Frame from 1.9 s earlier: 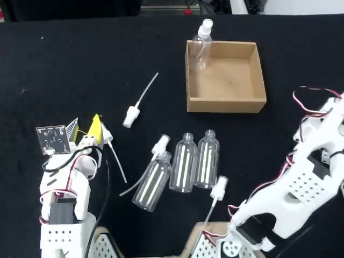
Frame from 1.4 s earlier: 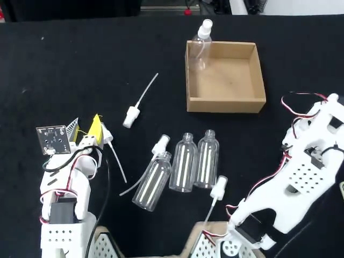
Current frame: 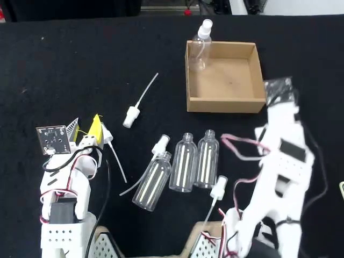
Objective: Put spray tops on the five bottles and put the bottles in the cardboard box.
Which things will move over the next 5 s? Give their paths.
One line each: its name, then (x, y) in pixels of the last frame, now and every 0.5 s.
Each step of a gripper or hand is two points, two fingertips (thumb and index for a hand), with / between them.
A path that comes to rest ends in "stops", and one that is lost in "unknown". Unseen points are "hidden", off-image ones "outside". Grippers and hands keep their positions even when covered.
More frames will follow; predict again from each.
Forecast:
right gripper: (268, 139)/(286, 143) (275, 139)/(293, 145) (279, 136)/(296, 143) (275, 137)/(293, 145) (274, 138)/(291, 146) (278, 136)/(296, 145) (281, 133)/(301, 144) (282, 133)/(301, 144) (279, 140)/(297, 148) (278, 137)/(297, 145) (280, 133)/(299, 142)

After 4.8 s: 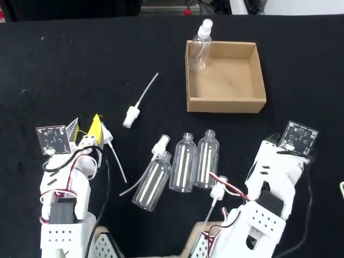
clear plastic bottle: hidden (288, 142) (259, 132) (196, 132) (162, 128) (161, 127) (161, 128) (161, 128) (161, 129) (161, 129) (156, 125)
white spray top: (110, 146) (110, 146) (110, 146) (110, 146) (110, 146) (110, 146) (110, 146) (108, 148) (106, 150) (103, 151) (100, 140)
left gripper: (78, 118)/(97, 114) (78, 118)/(97, 114) (78, 118)/(97, 114) (68, 123)/(86, 117) (61, 125)/(78, 117) (70, 126)/(88, 119) (89, 125)/(108, 117) (90, 129)/(107, 122) (90, 133)/(107, 127) (91, 137)/(105, 132) (91, 123)/(101, 121)
right gripper: (279, 135)/(298, 144) (281, 130)/(300, 138) (250, 119)/(272, 122) (184, 126)/(205, 116) (150, 126)/(169, 112) (149, 125)/(169, 112) (149, 126)/(169, 112) (149, 126)/(169, 113) (149, 127)/(168, 113) (149, 127)/(168, 114) (144, 123)/(164, 109)

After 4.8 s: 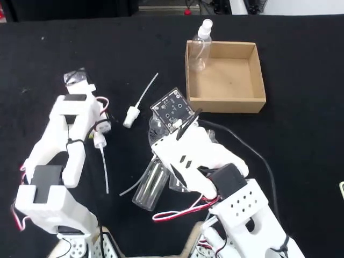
clear plastic bottle: (161, 130) (149, 118) (133, 125) (131, 131) (129, 137) (128, 140) (128, 140) (129, 141) (174, 109) (212, 78) (245, 48)
white spray top: (102, 153) (98, 120) (85, 105) (87, 102) (89, 99) (92, 98) (114, 120) (125, 134) (174, 98) (215, 66) (251, 37)
left gripper: (92, 137)/(103, 134) (88, 104)/(99, 101) (68, 79)/(81, 74) (68, 78)/(81, 74) (69, 78)/(81, 74) (70, 78)/(83, 75) (90, 83)/(112, 82) (69, 83)/(97, 78) (61, 109)/(84, 100) (62, 116)/(83, 107) (64, 117)/(84, 108)
right gripper: (149, 127)/(168, 114) (136, 116)/(156, 101) (120, 125)/(140, 108) (118, 131)/(138, 114) (117, 137)/(136, 120) (116, 140)/(135, 124) (116, 140)/(135, 124) (116, 141)/(136, 125) (161, 105)/(183, 94) (200, 71)/(222, 67) (235, 40)/(256, 42)

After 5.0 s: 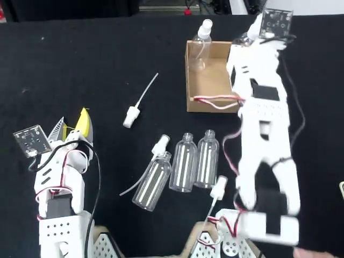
clear plastic bottle: (245, 48) (239, 48) (236, 49) (233, 49) stops
white spray top: (251, 37) (245, 37) (241, 39) (238, 38) (236, 38) stops
right gripper: (235, 40)/(256, 42) (230, 39)/(250, 41) (227, 39)/(247, 41) (224, 39)/(244, 41) (222, 38)/(242, 40) (222, 38)/(242, 40) (222, 38)/(242, 40) (221, 38)/(241, 40) (220, 38)/(240, 40) (222, 38)/(241, 40) (224, 38)/(244, 40)
human hand: outside (275, 253)/(268, 247) (260, 242)/(256, 234) (252, 241)/(246, 233) (247, 241)/(240, 233) (246, 240)/(238, 232) (244, 240)/(237, 232) (243, 239)/(235, 230) (244, 238)/(235, 229) (245, 239)/(236, 234) (246, 245)/(237, 243)

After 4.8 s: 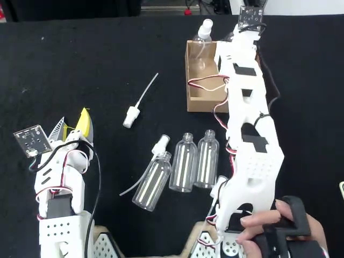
left gripper: (64, 117)/(84, 108) (64, 117)/(84, 108) (64, 117)/(84, 108) (64, 117)/(84, 108) (64, 117)/(84, 108) (64, 117)/(84, 108) (64, 117)/(84, 108) (62, 117)/(82, 108) (56, 118)/(76, 108) stops
right gripper: (224, 38)/(244, 40) (224, 38)/(244, 40) (224, 39)/(244, 40) (221, 39)/(242, 41) (220, 42)/(252, 45) (211, 59)/(242, 59) (202, 76)/(232, 74) (196, 96)/(225, 92) (194, 121)/(220, 116) (198, 146)/(222, 144) (204, 149)/(224, 153)
human hand: (246, 242)/(237, 240) (246, 249)/(236, 247) (238, 251)/(228, 249) (236, 256)/(224, 254) (247, 257)/(236, 257) outside outside outside outside outside outside

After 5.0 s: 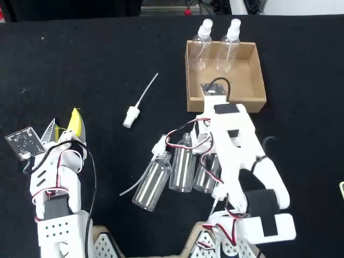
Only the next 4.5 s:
clear plastic bottle: (210, 165) (213, 161) (255, 152) (279, 146) hidden (279, 147) (284, 132) (300, 112) hidden hidden
right gripper: (204, 149)/(224, 153) (206, 145)/(226, 147) (248, 135)/(267, 140) (274, 132)/(293, 139) (277, 137)/(294, 145) (277, 131)/(294, 140) (284, 115)/(300, 124) (302, 95)/(319, 105) (315, 102)/(333, 112) (315, 113)/(333, 124)

